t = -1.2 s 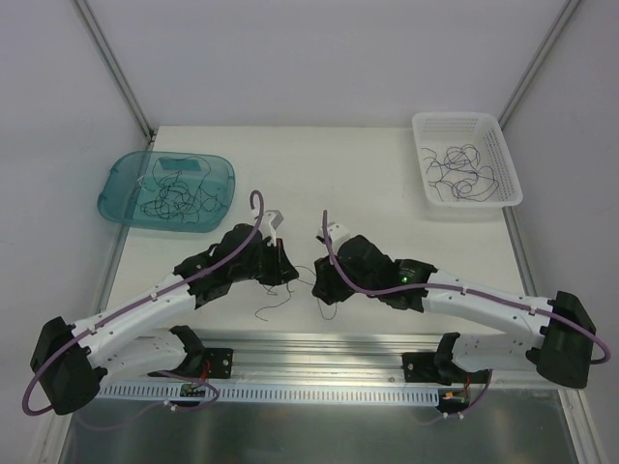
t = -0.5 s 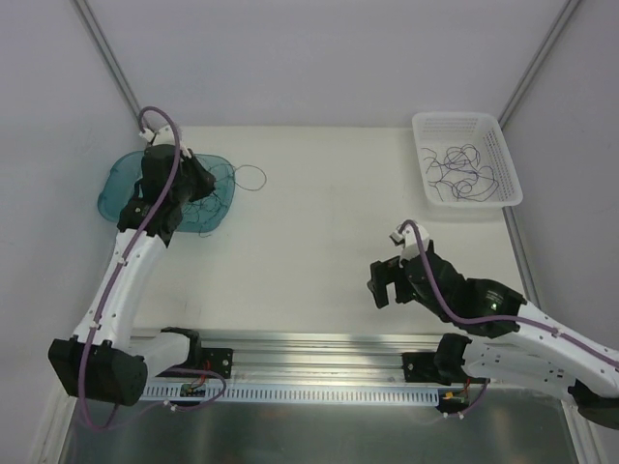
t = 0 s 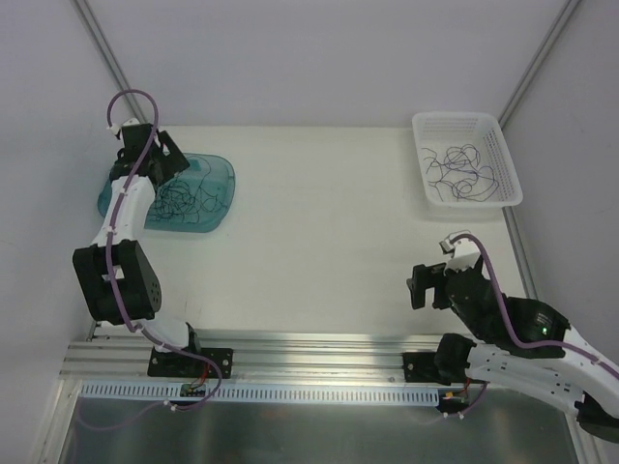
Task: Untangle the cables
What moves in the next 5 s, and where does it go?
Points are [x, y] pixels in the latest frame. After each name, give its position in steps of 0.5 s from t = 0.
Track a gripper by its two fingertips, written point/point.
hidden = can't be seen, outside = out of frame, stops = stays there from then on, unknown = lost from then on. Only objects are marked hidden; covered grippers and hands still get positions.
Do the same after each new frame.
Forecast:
robot's left gripper: [154, 182]/[182, 164] [137, 169]/[171, 150] [124, 217]/[169, 209] [151, 252]/[179, 228] [126, 228]/[136, 206] [135, 224]/[140, 213] [136, 222]/[141, 213] [139, 221]/[141, 218] [136, 220]/[136, 220] [125, 187]/[126, 185] [131, 185]/[156, 167]
robot's right gripper: [410, 279]/[447, 270] [442, 273]/[480, 270] [471, 271]/[508, 272] [446, 277]/[483, 273] [405, 285]/[441, 273] [397, 286]/[431, 273] [396, 287]/[430, 274] [396, 286]/[430, 274] [396, 286]/[431, 273] [397, 285]/[432, 273] [404, 283]/[440, 272]

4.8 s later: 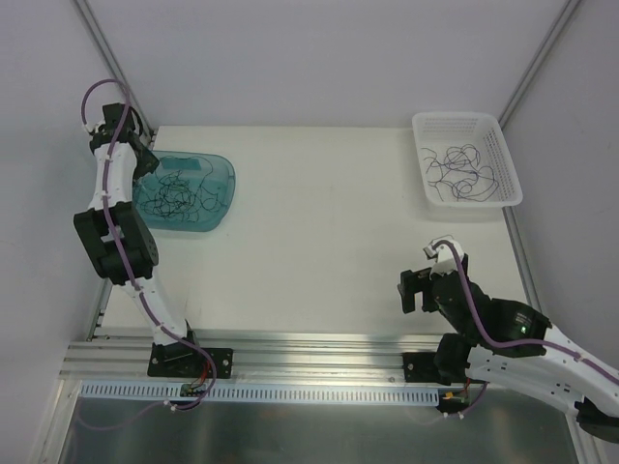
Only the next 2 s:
robot's left gripper: [135, 183]/[149, 172] [124, 182]/[156, 162] [137, 199]/[180, 190] [131, 260]/[174, 257] [131, 274]/[173, 266]
robot's right gripper: [400, 285]/[435, 274] [414, 277]/[452, 268] [454, 271]/[493, 269] [479, 273]/[515, 277] [475, 273]/[512, 277]

